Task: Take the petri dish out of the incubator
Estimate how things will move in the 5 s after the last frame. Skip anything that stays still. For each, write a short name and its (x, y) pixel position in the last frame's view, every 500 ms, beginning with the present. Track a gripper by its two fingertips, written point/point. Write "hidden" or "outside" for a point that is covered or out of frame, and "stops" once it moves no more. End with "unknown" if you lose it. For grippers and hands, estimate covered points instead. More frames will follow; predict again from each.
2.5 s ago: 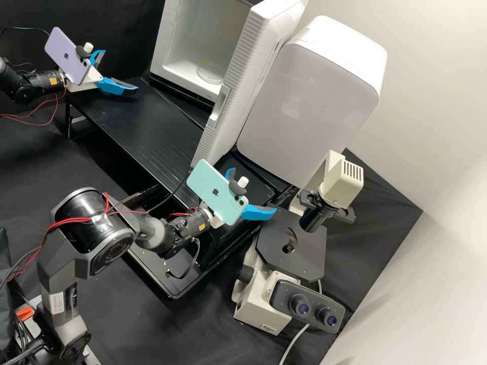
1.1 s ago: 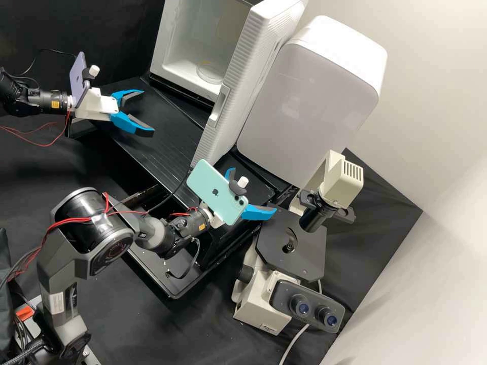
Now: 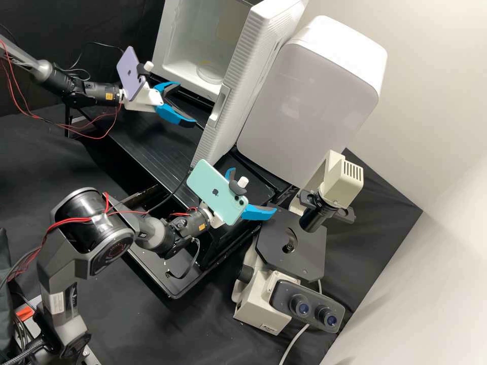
left gripper: (180, 84)/(197, 122) (190, 79)/(210, 113) (194, 79)/(214, 111) (192, 79)/(206, 101) (181, 71)/(202, 97) (180, 60)/(208, 91) (188, 53)/(217, 83) (190, 53)/(219, 84) (192, 54)/(221, 84) (194, 55)/(224, 84) (199, 55)/(228, 84)

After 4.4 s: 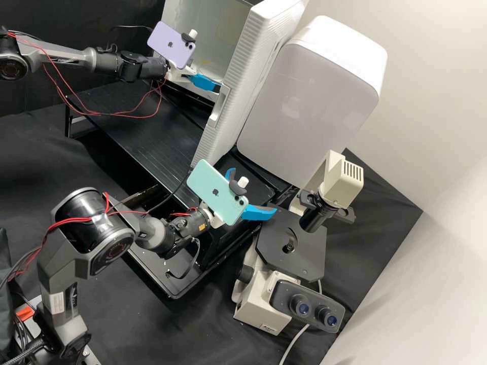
left gripper: (193, 55)/(223, 84) (198, 55)/(227, 84) (199, 57)/(228, 87) (199, 61)/(227, 89) (198, 62)/(226, 90) (201, 61)/(229, 89) (203, 60)/(231, 88) stops

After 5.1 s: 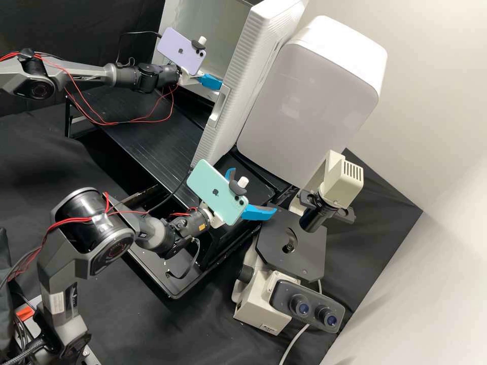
clear petri dish: (212, 72) (212, 72) (212, 72) (212, 72) (211, 70) (210, 69) (207, 71) (203, 73) (198, 76) (192, 80) (174, 94)
left gripper: (202, 56)/(231, 85) (202, 56)/(231, 85) (203, 57)/(231, 85) (205, 58)/(228, 82) (207, 60)/(226, 78) (208, 60)/(225, 76) (204, 60)/(222, 79) (199, 61)/(219, 82) (193, 62)/(214, 86) (188, 65)/(207, 90) (172, 78)/(187, 106)

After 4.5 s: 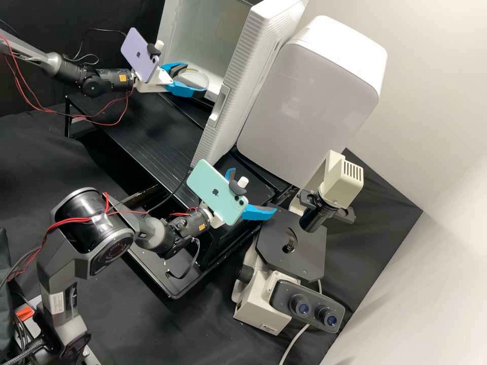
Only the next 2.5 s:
clear petri dish: (192, 80) (174, 94) (156, 109) (148, 117) (147, 121) (145, 125)
left gripper: (188, 65)/(207, 90) (172, 78)/(187, 106) (156, 92)/(168, 121) (149, 100)/(159, 130) (148, 104)/(157, 134) (146, 109)/(156, 138)

